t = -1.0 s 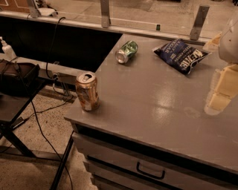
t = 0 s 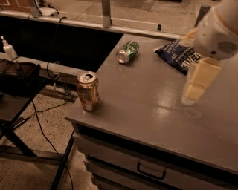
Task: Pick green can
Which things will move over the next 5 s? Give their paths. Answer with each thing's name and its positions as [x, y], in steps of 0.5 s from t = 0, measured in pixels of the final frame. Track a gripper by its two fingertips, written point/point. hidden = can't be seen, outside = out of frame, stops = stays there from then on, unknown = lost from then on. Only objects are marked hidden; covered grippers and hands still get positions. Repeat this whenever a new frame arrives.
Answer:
robot gripper: [187, 103]/[180, 42] [162, 88]/[156, 36] [161, 88]/[155, 36] [161, 76]/[148, 26] [158, 55]/[131, 9] [159, 52]/[128, 12] [161, 50]/[125, 14] [162, 49]/[122, 17] [161, 50]/[121, 21] [157, 55]/[118, 29] [154, 60]/[116, 37]

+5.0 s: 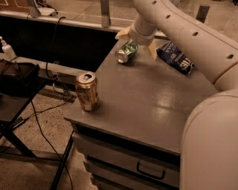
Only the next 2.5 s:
green can: [127, 52] [127, 52] [127, 52] [126, 52] [126, 44] [126, 37]
robot gripper: [154, 60]/[116, 37] [148, 62]/[113, 43] [139, 62]/[115, 48] [132, 61]/[116, 50] [131, 54]/[116, 41] [131, 47]/[117, 33]

